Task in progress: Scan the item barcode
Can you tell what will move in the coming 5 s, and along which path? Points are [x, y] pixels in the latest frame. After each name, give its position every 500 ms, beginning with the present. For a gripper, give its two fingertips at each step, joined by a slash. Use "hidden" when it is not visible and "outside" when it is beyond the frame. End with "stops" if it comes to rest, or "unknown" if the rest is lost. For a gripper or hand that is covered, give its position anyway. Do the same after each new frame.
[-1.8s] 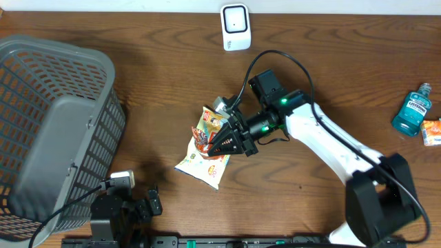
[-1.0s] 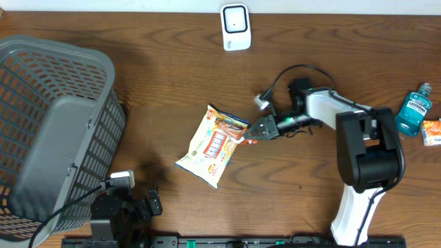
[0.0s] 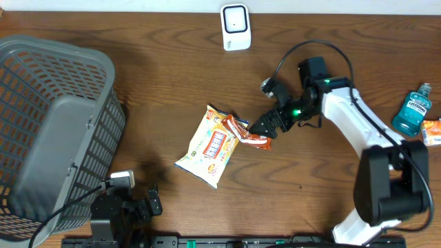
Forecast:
red candy bar: [246, 134] [246, 134] [246, 139] [248, 140] [250, 139] [252, 143] [247, 58] [259, 26] [252, 19] [259, 33] [361, 57]
robot's right gripper: [251, 130]/[267, 115] [245, 144]/[256, 129] [250, 147]/[251, 145] [255, 150]/[255, 150] [257, 152]/[257, 151] [257, 151]/[257, 151] [255, 69]/[255, 69] [261, 35]/[261, 34] [253, 31]/[254, 31] [266, 37]/[266, 37] [376, 77]/[376, 77]

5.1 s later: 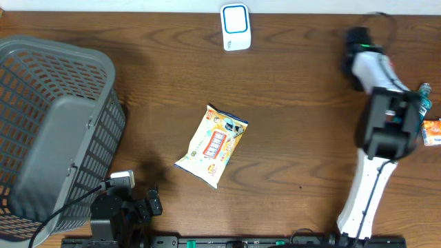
red candy bar: [385, 62] [399, 90] stops
yellow and white snack bag: [213, 145] [213, 145] [213, 145] [213, 145] [216, 146] [214, 141] [203, 132] [200, 130] [206, 130] [224, 135] [241, 96]
robot's right gripper: [392, 86]/[393, 86] [371, 67]/[405, 73] [231, 63]/[261, 70] [188, 138]/[220, 136] [197, 147]/[224, 144] [214, 148]/[214, 148] [200, 130]/[200, 130] [199, 134]/[199, 134] [201, 136]/[201, 136] [213, 136]/[213, 136] [242, 107]/[242, 107]

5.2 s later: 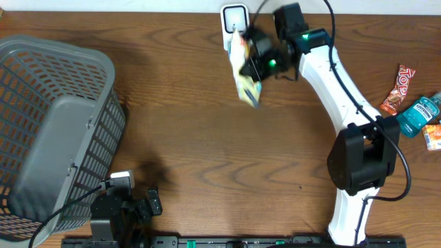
yellow and white snack bag: [244, 68] [233, 12] [231, 8] [231, 8] [333, 37] [364, 49] [395, 61] stops
robot's right gripper: [241, 68]/[241, 68] [231, 4]/[231, 4] [228, 2]/[228, 2] [233, 11]/[233, 11] [336, 28]/[336, 28] [402, 64]/[420, 70] [413, 32]/outside [436, 43]/outside [435, 159]/outside [419, 205]/outside [370, 163]/[424, 162]

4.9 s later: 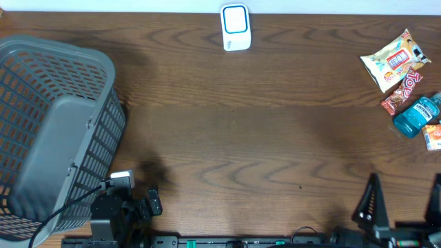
robot's left gripper: [120, 188]/[155, 184] [120, 188]/[155, 184] [120, 188]/[155, 184] [120, 188]/[155, 184] [120, 188]/[155, 184] [115, 152]/[152, 150] [116, 141]/[154, 142] [118, 140]/[156, 142] [124, 139]/[162, 144] stops
robot's right gripper: [376, 169]/[436, 169] [356, 135]/[400, 133] [340, 132]/[375, 135] [339, 136]/[371, 145] [339, 136]/[371, 145] [339, 136]/[371, 145] [339, 136]/[372, 145] [339, 136]/[372, 145] [339, 136]/[372, 145] [339, 136]/[372, 145] [338, 137]/[376, 144]

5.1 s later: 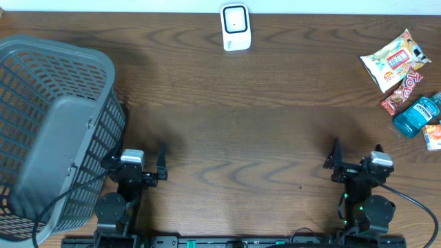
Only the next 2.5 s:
robot's left gripper: [124, 139]/[162, 144] [124, 139]/[162, 144] [124, 139]/[162, 144] [112, 140]/[151, 142] stops

